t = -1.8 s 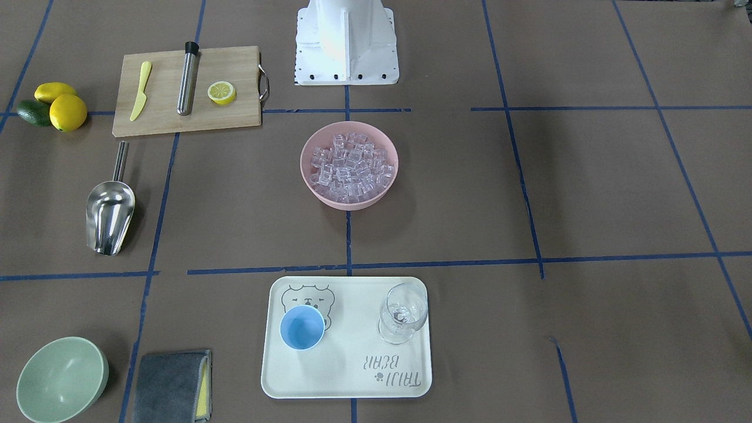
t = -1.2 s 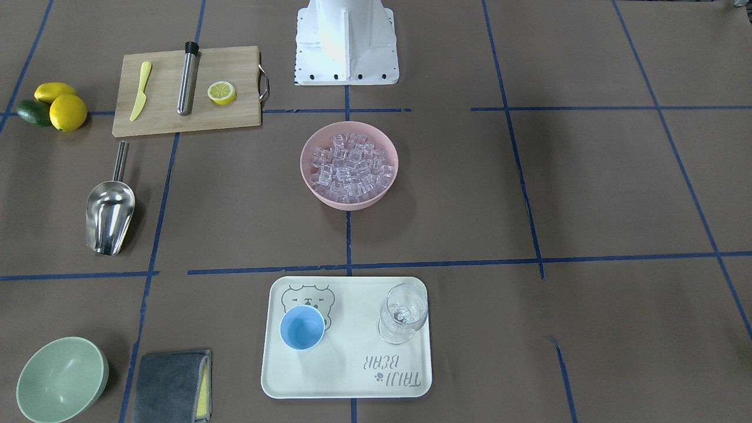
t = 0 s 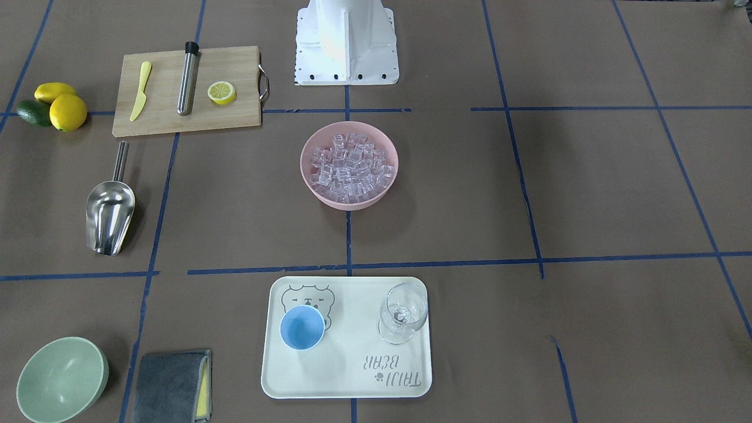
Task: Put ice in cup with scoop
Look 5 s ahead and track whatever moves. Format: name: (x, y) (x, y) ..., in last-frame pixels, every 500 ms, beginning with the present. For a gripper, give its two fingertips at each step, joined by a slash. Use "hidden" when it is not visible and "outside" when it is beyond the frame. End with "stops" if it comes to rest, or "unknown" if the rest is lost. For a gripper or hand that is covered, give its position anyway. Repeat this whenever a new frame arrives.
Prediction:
robot's left gripper: outside outside/(713, 147) (608, 185)/(582, 146) (487, 197)/(474, 158) (418, 186)/(411, 150) (408, 188)/(401, 153) stops
robot's right gripper: outside outside outside outside (45, 176)/(5, 192) (91, 161)/(52, 175) (118, 152)/(78, 158) (139, 151)/(99, 154) (148, 156)/(108, 157) (145, 160)/(116, 161) (137, 162)/(127, 162)

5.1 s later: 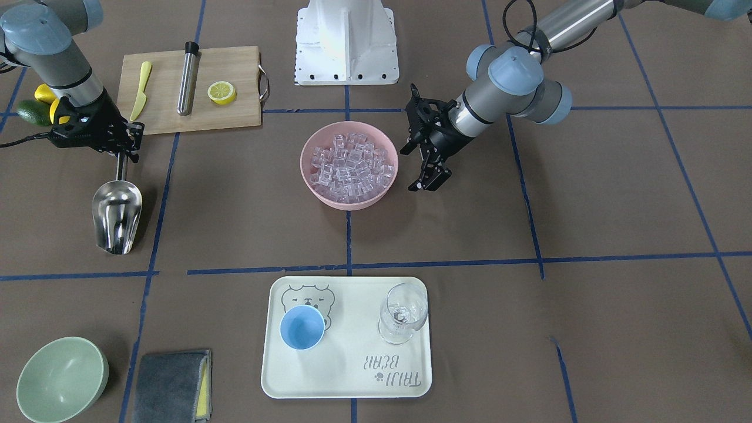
metal ice scoop: (117, 204) (144, 187) (175, 170) (243, 163) (285, 152) (291, 137) (294, 130) (295, 130) (297, 129) (301, 128) (306, 130)
robot's right gripper: (137, 161)/(127, 162) (139, 149)/(129, 151) (168, 127)/(159, 132) (230, 124)/(221, 130) (255, 106)/(246, 113) (241, 88)/(234, 95) (250, 86)/(243, 94) (251, 88)/(245, 97) (247, 83)/(242, 92) (253, 85)/(248, 93) (265, 83)/(260, 91)

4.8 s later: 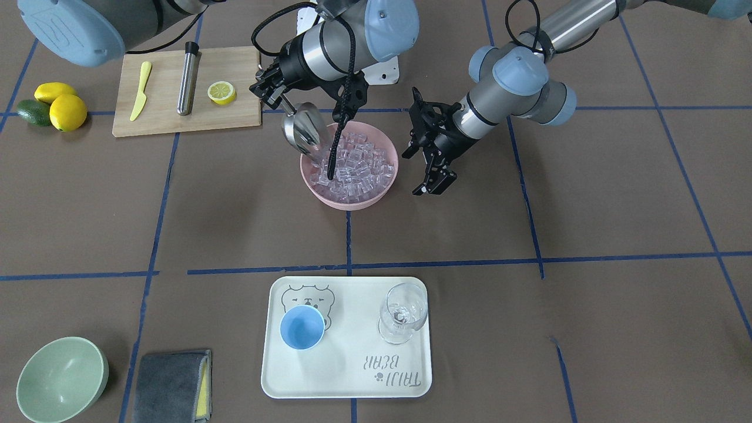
metal ice scoop: (303, 127) (309, 134) (315, 140) (315, 146) (315, 152) (315, 156) (314, 154) (314, 152) (318, 151) (323, 150) (328, 149)
robot's right gripper: (260, 83)/(255, 92) (273, 91)/(267, 99) (269, 103)/(264, 111) (262, 113)/(256, 120) (260, 121)/(255, 129) (259, 125)/(254, 133) (255, 125)/(250, 132) (262, 126)/(258, 133) (273, 126)/(269, 134) stops

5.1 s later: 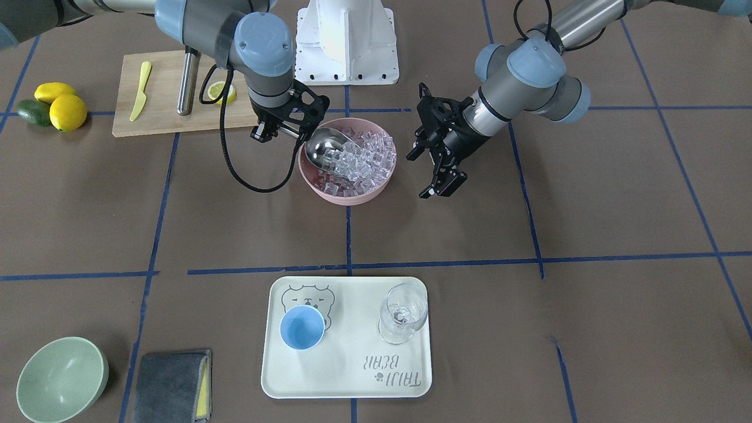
metal ice scoop: (329, 149) (333, 145) (336, 142) (333, 139) (327, 135) (326, 136) (314, 168) (300, 207) (284, 243) (265, 276) (267, 278)
portion of clear ice cubes: (349, 161) (352, 157) (354, 152) (349, 150) (343, 147) (340, 148) (328, 181) (313, 223) (295, 260) (276, 293) (279, 296)
robot's right gripper: (279, 126)/(274, 134) (284, 125)/(279, 132) (286, 121)/(282, 129) (280, 112)/(275, 120) (275, 111)/(270, 119) (274, 110)/(269, 118) (273, 117)/(267, 125) (263, 155)/(255, 163) (252, 201)/(243, 208) (239, 219)/(229, 225) (240, 216)/(230, 222)

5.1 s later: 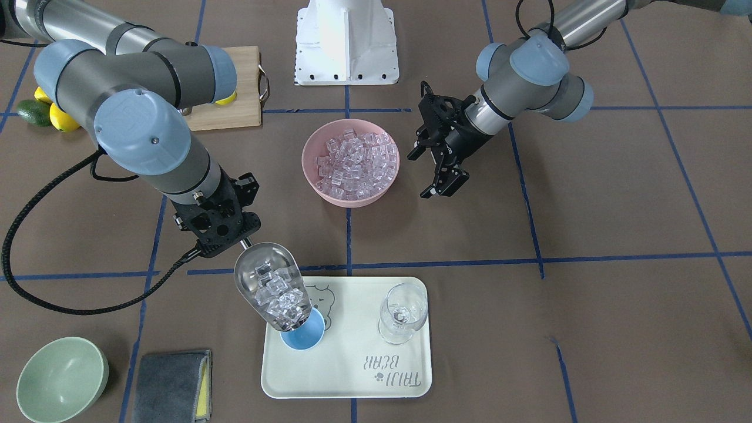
metal ice scoop: (268, 278) (272, 277) (277, 275) (278, 275) (279, 276) (280, 276) (277, 276) (267, 270) (215, 230) (173, 227) (131, 223)
portion of clear ice cubes: (280, 296) (283, 293) (286, 291) (289, 297) (292, 306) (295, 314) (299, 322) (303, 329) stops
robot's left gripper: (424, 198)/(411, 163) (424, 198)/(411, 163) (423, 198)/(411, 163) (423, 198)/(410, 163) (423, 198)/(410, 163) (423, 198)/(410, 163) (423, 198)/(410, 163) (423, 198)/(410, 163) (428, 200)/(414, 164) (448, 206)/(433, 169) (484, 220)/(464, 181)
robot's right gripper: (241, 215)/(231, 221) (245, 212)/(235, 219) (243, 207)/(232, 214) (243, 205)/(233, 211) (241, 203)/(230, 209) (238, 202)/(227, 208) (232, 201)/(221, 207) (228, 195)/(217, 202) (184, 165)/(173, 172) (150, 161)/(138, 164) (142, 172)/(131, 172)

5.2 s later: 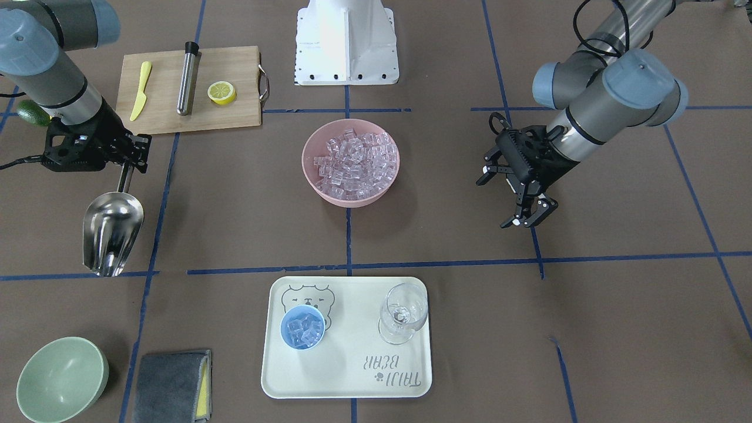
metal ice scoop: (114, 222) (115, 205) (115, 202) stops
robot's left gripper: (503, 225)/(481, 187) (573, 240)/(540, 204) (601, 229)/(565, 195) (604, 227)/(567, 194) (603, 227)/(567, 193) (612, 225)/(573, 191) (615, 223)/(575, 189) (615, 222)/(576, 188) (625, 222)/(584, 190) (705, 213)/(654, 189) outside/(732, 163)
robot's right gripper: (145, 171)/(135, 171) (141, 156)/(131, 156) (143, 151)/(134, 151) (142, 153)/(133, 154) (138, 151)/(129, 152) (140, 151)/(131, 151) (143, 153)/(134, 154) (150, 152)/(132, 153) (144, 154)/(104, 155) (89, 163)/(47, 164) (3, 172)/outside

